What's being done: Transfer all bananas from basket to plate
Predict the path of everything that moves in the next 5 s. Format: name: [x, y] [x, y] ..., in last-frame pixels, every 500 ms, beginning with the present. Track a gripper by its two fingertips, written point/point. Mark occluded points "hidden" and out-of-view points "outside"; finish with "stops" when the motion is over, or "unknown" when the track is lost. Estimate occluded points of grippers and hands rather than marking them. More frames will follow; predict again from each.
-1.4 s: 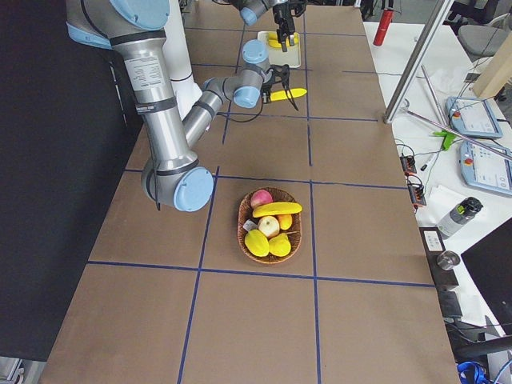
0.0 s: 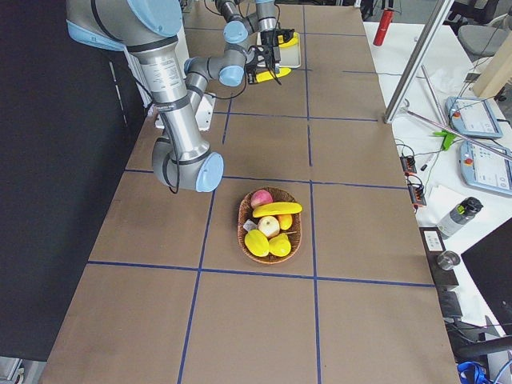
yellow banana: [273, 74] [276, 73] [279, 72] [280, 66] [281, 55] [282, 44] [281, 47] [281, 51] stops
robot's left gripper: [273, 78]/[278, 75] [274, 80]/[276, 78] [277, 77]/[279, 76] [291, 72]/[293, 73] [287, 55]/[289, 58] [286, 46]/[288, 49] [286, 46]/[287, 50] [286, 43]/[290, 51] [292, 45]/[296, 52] [292, 47]/[296, 53] [290, 50]/[294, 56]
robot's right gripper: [255, 76]/[256, 83] [254, 74]/[255, 82] [253, 66]/[254, 83] [251, 62]/[252, 82] [257, 75]/[257, 94] [259, 78]/[259, 97] [259, 76]/[259, 96] [263, 90]/[262, 109] [266, 125]/[266, 144] [264, 171]/[269, 191] [267, 200]/[270, 221]

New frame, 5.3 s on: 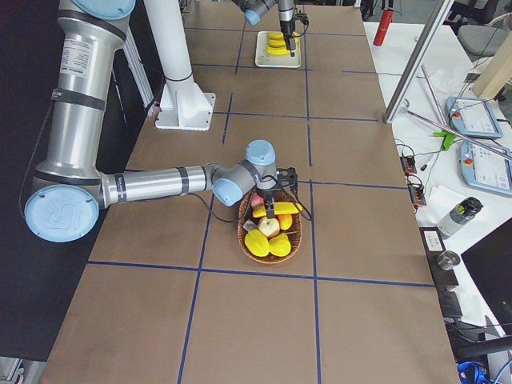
yellow banana: [277, 209] [276, 208] [275, 205] [281, 171] [286, 137] [292, 103] [278, 83] [274, 76] [271, 71] [269, 66] [269, 66]
robot's left gripper: [290, 50]/[294, 56] [290, 50]/[294, 56] [290, 50]/[294, 56] [290, 50]/[294, 55] [290, 50]/[295, 55] [287, 57]/[293, 57] [284, 56]/[291, 51] [279, 63]/[286, 57] [275, 69]/[282, 64] [271, 72]/[277, 68] [271, 72]/[274, 69]
robot's right gripper: [269, 196]/[271, 217] [268, 198]/[270, 219] [268, 201]/[269, 212] [270, 189]/[271, 199] [277, 149]/[279, 158] [282, 100]/[282, 109] [267, 79]/[268, 87] [257, 68]/[257, 77] [255, 64]/[256, 73] stops

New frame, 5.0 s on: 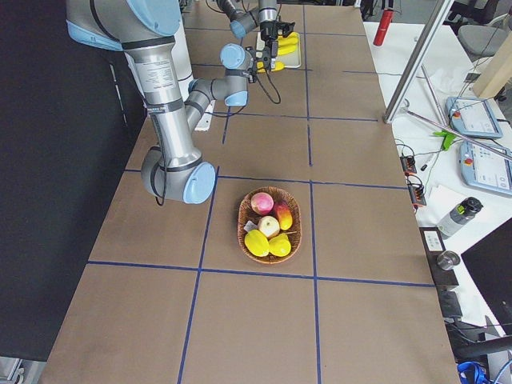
yellow banana: [269, 66] [269, 66] [275, 62] [282, 58] [285, 55] [281, 54] stops
robot's left gripper: [271, 72]/[274, 70] [272, 72]/[274, 70] [284, 67]/[287, 67] [295, 58]/[298, 60] [292, 54]/[295, 56] [288, 50]/[291, 53] [287, 46]/[293, 53] [294, 34]/[298, 41] [304, 8]/[307, 16] outside outside
robot's right gripper: [256, 64]/[257, 73] [256, 57]/[257, 76] [256, 55]/[257, 76] [256, 60]/[257, 82] [259, 65]/[259, 86] [262, 67]/[262, 88] [274, 80]/[273, 101] [289, 119]/[293, 138] [302, 174]/[310, 196] [306, 206]/[313, 232] [307, 217]/[314, 243]

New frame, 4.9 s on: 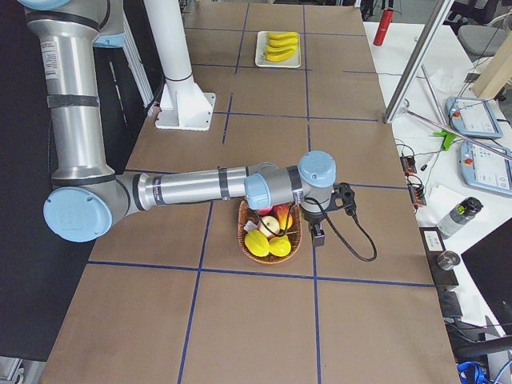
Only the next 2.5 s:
robot's right gripper: [308, 215]/[315, 241] [304, 223]/[309, 249] [293, 231]/[294, 260] [280, 242]/[277, 271] [279, 248]/[276, 277] [278, 253]/[276, 283]

